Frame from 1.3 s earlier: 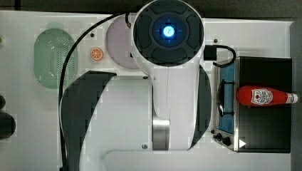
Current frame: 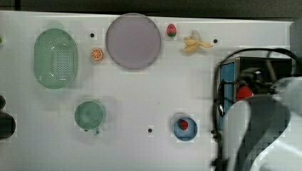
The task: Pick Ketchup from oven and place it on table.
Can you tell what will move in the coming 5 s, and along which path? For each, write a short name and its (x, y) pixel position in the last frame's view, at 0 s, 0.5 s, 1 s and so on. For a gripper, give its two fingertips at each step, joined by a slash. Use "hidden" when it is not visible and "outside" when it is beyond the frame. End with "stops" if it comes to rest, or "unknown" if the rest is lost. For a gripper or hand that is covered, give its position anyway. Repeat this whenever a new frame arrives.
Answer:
red ketchup bottle: (266, 96) (266, 96) (266, 96) (266, 97) (270, 99) (267, 88) (238, 56) hidden hidden hidden (161, 91)
gripper: (255, 112)/(243, 82) (282, 117)/(276, 90) (273, 105)/(272, 79) (261, 110)/(260, 88) (264, 109)/(264, 92) (266, 108)/(260, 89) (243, 74)/(227, 57) (174, 63)/(156, 55) (160, 91)/(144, 84) (160, 98)/(147, 91) (166, 104)/(152, 96)

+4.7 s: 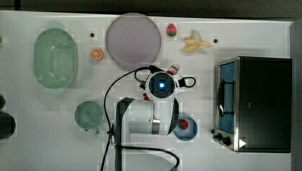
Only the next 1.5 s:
red ketchup bottle: (160, 85) (161, 92) hidden (161, 92)
gripper: (163, 97)/(150, 91) (169, 106)/(153, 96) (171, 95)/(155, 79) (197, 90)/(173, 63)

